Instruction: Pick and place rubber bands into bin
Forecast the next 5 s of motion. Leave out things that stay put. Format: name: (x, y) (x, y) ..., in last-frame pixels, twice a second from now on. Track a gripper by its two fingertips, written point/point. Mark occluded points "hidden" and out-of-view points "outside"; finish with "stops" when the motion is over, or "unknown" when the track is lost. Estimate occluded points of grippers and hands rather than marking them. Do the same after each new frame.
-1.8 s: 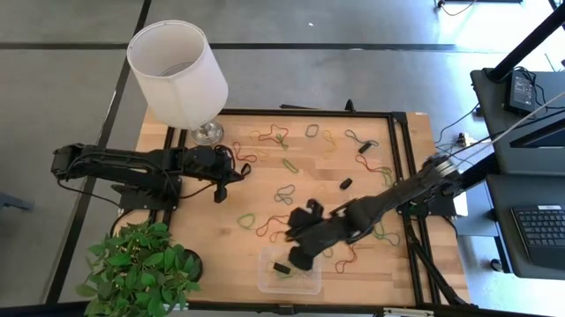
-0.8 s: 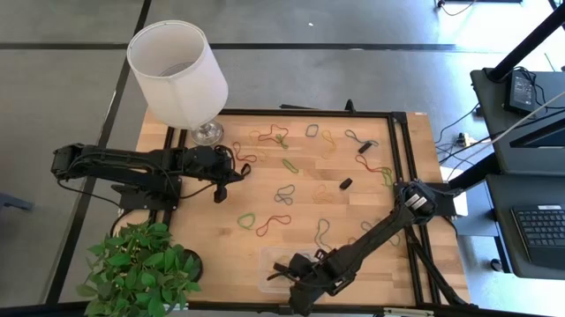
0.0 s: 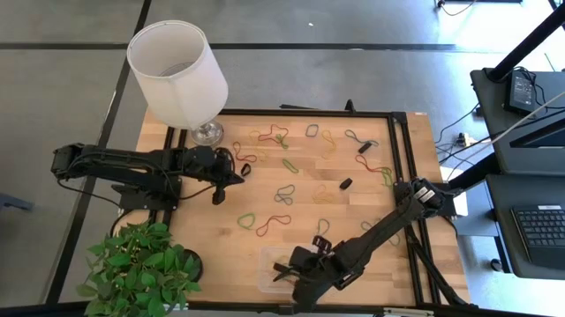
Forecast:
robot's left gripper: (244, 183)/(244, 183) (251, 193)/(251, 193) (251, 202)/(251, 206) (244, 213)/(246, 219) (240, 219)/(241, 220) (251, 210)/(251, 210) (247, 204)/(247, 205) (235, 203)/(240, 208) (242, 203)/(246, 207) (242, 213)/(246, 216) (244, 218)/(244, 218)
robot's right gripper: (301, 272)/(301, 271) (329, 246)/(329, 246) (353, 227)/(353, 227) (357, 221)/(357, 220) (356, 218)/(356, 218) stops

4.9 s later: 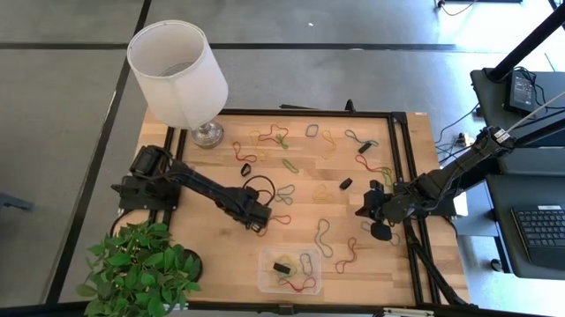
robot's left gripper: (243, 217)/(243, 217) (246, 214)/(246, 214) (239, 215)/(244, 218) (251, 219)/(251, 219) (286, 230)/(286, 230) (289, 265)/(289, 265) (285, 265)/(287, 271) (280, 248)/(280, 248) (258, 221)/(258, 221) (233, 195)/(233, 195) (230, 192)/(230, 193)
robot's right gripper: (356, 215)/(356, 215) (356, 215)/(356, 215) (356, 215)/(356, 215) (355, 216)/(355, 216) (355, 216)/(355, 216) (355, 216)/(355, 216) (355, 216)/(355, 216) (351, 218)/(351, 218) (350, 219)/(350, 219) (365, 223)/(367, 220) (367, 225)/(370, 220)

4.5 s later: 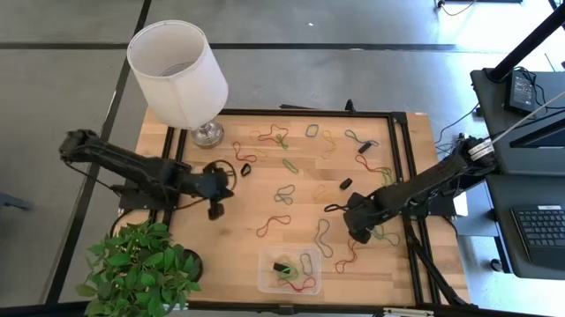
blue-grey rubber band: (380, 233) (380, 233) (374, 232) (359, 217) (343, 213) (307, 235) (287, 249) (278, 254) (269, 260) stops
green rubber band: (379, 229) (379, 229) (375, 228) hidden hidden hidden hidden hidden (362, 215) hidden hidden
robot's right gripper: (365, 223)/(367, 220) (367, 225)/(370, 220) (363, 226)/(363, 226) (364, 212)/(364, 212) (346, 210)/(346, 210) (306, 234)/(306, 234) (292, 245)/(292, 245) (290, 248)/(290, 248) (273, 263)/(273, 263) (279, 256)/(279, 256) (270, 264)/(271, 263)

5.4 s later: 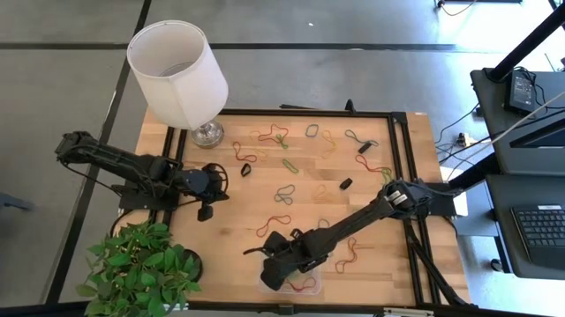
robot's left gripper: (229, 198)/(229, 198) (231, 198)/(231, 198) (239, 196)/(239, 196) (255, 189)/(255, 189) (268, 174)/(268, 174) (261, 168)/(261, 168) (249, 159)/(252, 165) (246, 169)/(248, 172) (264, 181)/(264, 181) (295, 217)/(295, 218) (306, 249)/(305, 249)
robot's right gripper: (273, 261)/(276, 257) (276, 259)/(278, 254) (316, 220)/(316, 220) (349, 201)/(349, 200) (342, 203)/(342, 203) (337, 196)/(337, 196) (335, 188)/(335, 187) (335, 185)/(335, 185) (336, 189)/(336, 189) (339, 194)/(339, 193) (340, 197)/(340, 196)

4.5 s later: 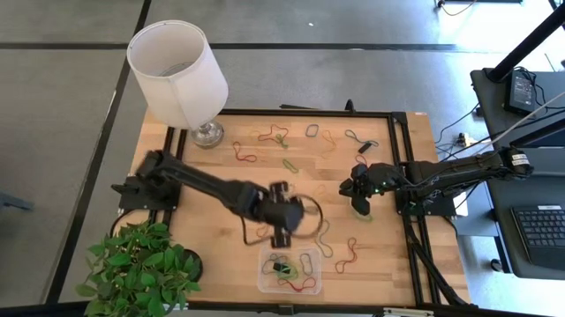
robot's left gripper: (295, 217)/(295, 218) (306, 249)/(305, 249) (310, 257)/(309, 261) (306, 253)/(304, 261) (298, 237)/(298, 237) (284, 217)/(284, 217) (258, 193)/(258, 193) (245, 177)/(245, 177) (240, 169)/(240, 169) (240, 172)/(240, 172) (240, 177)/(240, 177)
robot's right gripper: (339, 194)/(339, 193) (340, 197)/(340, 196) (340, 197)/(340, 197) (341, 197)/(341, 197) (341, 197)/(341, 197) (340, 196)/(340, 196) (332, 175)/(333, 174) (315, 145)/(323, 139) (325, 146)/(334, 144) (332, 148)/(337, 147) (334, 145)/(335, 145)

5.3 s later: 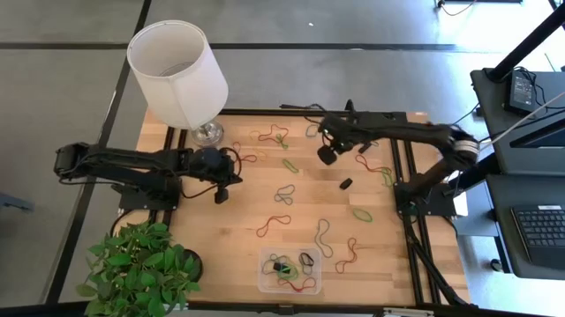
yellow rubber band: (324, 141) (321, 176) (314, 237) hidden hidden hidden hidden (290, 268) stops
robot's left gripper: (243, 181)/(243, 181) (243, 188)/(243, 188) (242, 192)/(242, 192) (237, 195)/(237, 195) (237, 195)/(237, 195) (237, 195)/(237, 195) (237, 195)/(237, 195) (239, 194)/(239, 194) (245, 191)/(245, 191) (248, 185)/(248, 185) (270, 169)/(270, 170)
robot's right gripper: (336, 148)/(336, 148) (333, 186)/(333, 186) (316, 242)/(316, 242) (286, 267)/(286, 267) (293, 263)/(293, 263) (299, 272)/(305, 267) (303, 269)/(309, 262) (311, 235)/(313, 232) (332, 216)/(332, 216) (344, 203)/(344, 202) (343, 200)/(343, 200)

